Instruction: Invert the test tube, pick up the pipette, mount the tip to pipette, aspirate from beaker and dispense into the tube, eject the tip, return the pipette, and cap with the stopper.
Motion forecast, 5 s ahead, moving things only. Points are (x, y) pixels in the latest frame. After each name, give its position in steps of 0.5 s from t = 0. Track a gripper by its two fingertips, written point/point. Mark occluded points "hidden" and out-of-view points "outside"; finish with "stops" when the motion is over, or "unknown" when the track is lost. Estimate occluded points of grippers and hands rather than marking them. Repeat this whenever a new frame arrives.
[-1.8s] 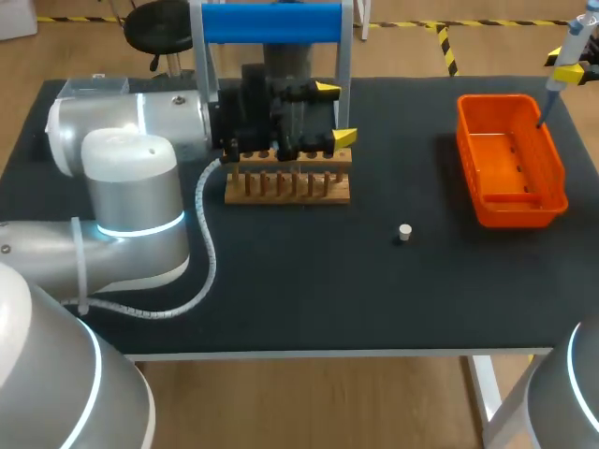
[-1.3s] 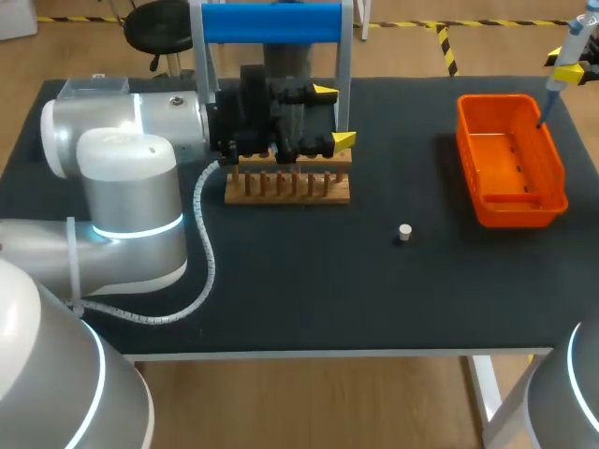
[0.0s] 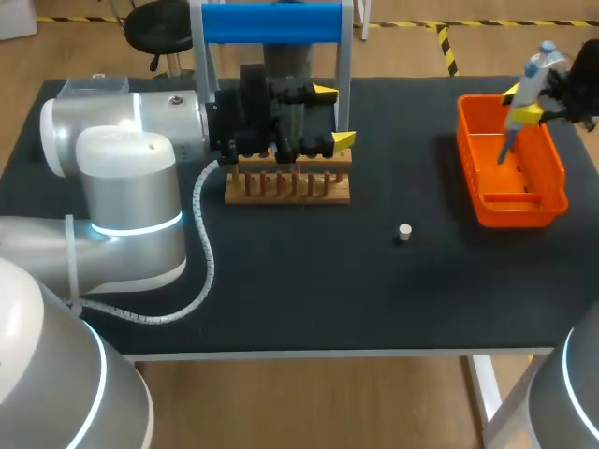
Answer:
white and blue pipette: (527, 95) (465, 120) (412, 131) (377, 132) (356, 130) (343, 127) stops
robot's left gripper: (339, 96)/(355, 133) (339, 96)/(355, 133) (339, 96)/(355, 133) (339, 96)/(355, 133) (339, 96)/(355, 133) (339, 96)/(355, 133) (342, 102)/(352, 126) (345, 110)/(349, 120) stops
robot's right gripper: (505, 114)/(498, 104) (442, 140)/(436, 129) (389, 150)/(385, 139) (355, 151)/(352, 140) (335, 147)/(332, 137) (322, 143)/(319, 133) (320, 147)/(318, 136) (319, 147)/(317, 136) (330, 162)/(319, 130) (378, 144)/(369, 106) (381, 100)/(383, 66)

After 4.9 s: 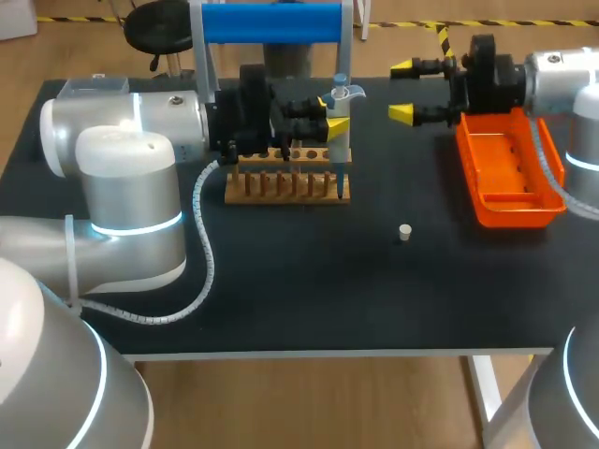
white and blue pipette: (340, 128) (340, 128) (340, 128) (340, 128) (340, 128) (340, 128) (340, 128) (316, 125) (256, 112) (222, 91) (216, 67)
robot's left gripper: (345, 109)/(349, 119) (345, 109)/(349, 119) (345, 109)/(349, 119) (345, 109)/(349, 119) (345, 109)/(349, 119) (345, 109)/(349, 119) (345, 109)/(349, 119) (331, 109)/(336, 118) (254, 94)/(262, 103) (198, 67)/(208, 75) (196, 43)/(206, 49)
robot's right gripper: (386, 111)/(386, 76) (355, 77)/(363, 47) (326, 57)/(338, 28) (307, 49)/(320, 21) (298, 48)/(312, 20) stops

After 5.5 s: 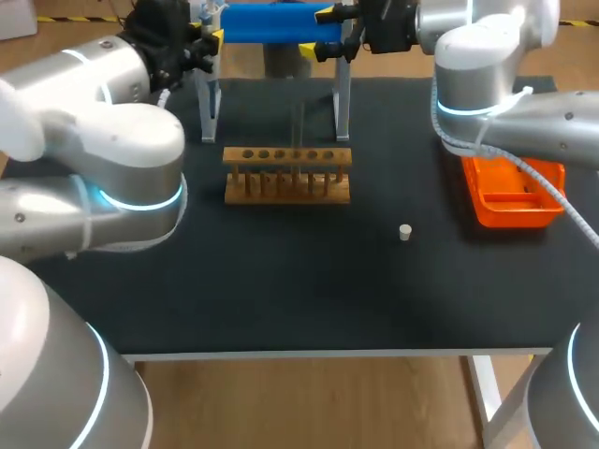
white and blue pipette: (211, 44) (216, 37) (221, 33) (227, 30) (232, 28) (233, 26) hidden hidden hidden hidden hidden
robot's left gripper: (209, 27)/(220, 32) (215, 21)/(226, 24) (217, 17)/(229, 20) (218, 12)/(230, 14) (221, 14)/(233, 15) (221, 16)/(233, 17) (221, 15)/(233, 16) (223, 16)/(235, 17) (223, 20)/(235, 20) (225, 23)/(236, 24) (225, 27)/(241, 27)

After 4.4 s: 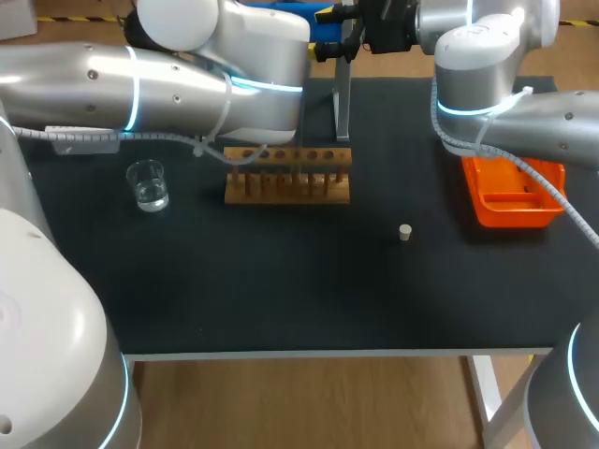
robot's left gripper: (224, 23)/(236, 24) (227, 26)/(238, 26) (212, 23)/(253, 24) (208, 0)/(253, 4) (219, 4)/(262, 16) (225, 26)/(260, 51) (244, 68)/(263, 100) (266, 84)/(278, 116) (278, 90)/(290, 121) (289, 99)/(300, 130) (297, 104)/(307, 135)

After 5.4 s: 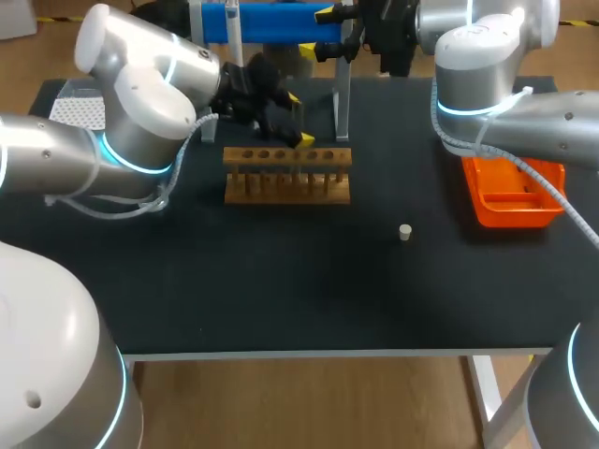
robot's right gripper: (298, 48)/(312, 20) (298, 48)/(312, 20) (298, 48)/(312, 20) (298, 48)/(312, 20) (298, 48)/(312, 20) (317, 65)/(330, 32) (375, 104)/(389, 69) (422, 163)/(437, 128) (435, 212)/(452, 180) (417, 239)/(436, 208) (405, 245)/(426, 215)

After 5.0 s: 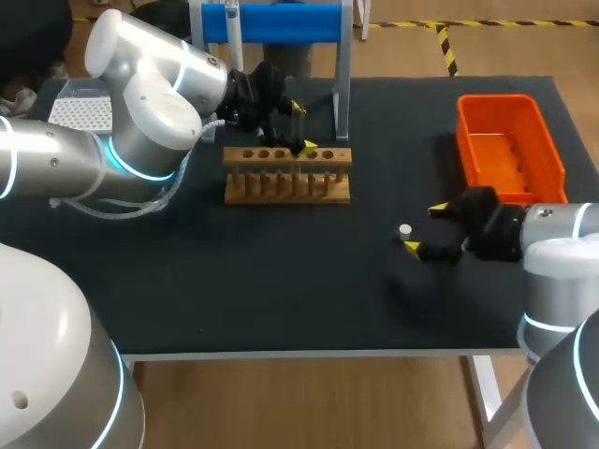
small white stopper: (404, 232) (404, 232) (404, 232) (404, 232) (404, 232) (404, 232) (404, 232) (403, 227) (400, 208) (399, 176) (390, 136)
robot's right gripper: (405, 245)/(426, 215) (396, 245)/(418, 215) (390, 245)/(412, 217) (389, 240)/(409, 215) (393, 237)/(407, 220) (394, 237)/(406, 222) (395, 235)/(405, 224) (398, 232)/(402, 227) (391, 220)/(395, 214) (394, 178)/(397, 171) (386, 136)/(389, 129)

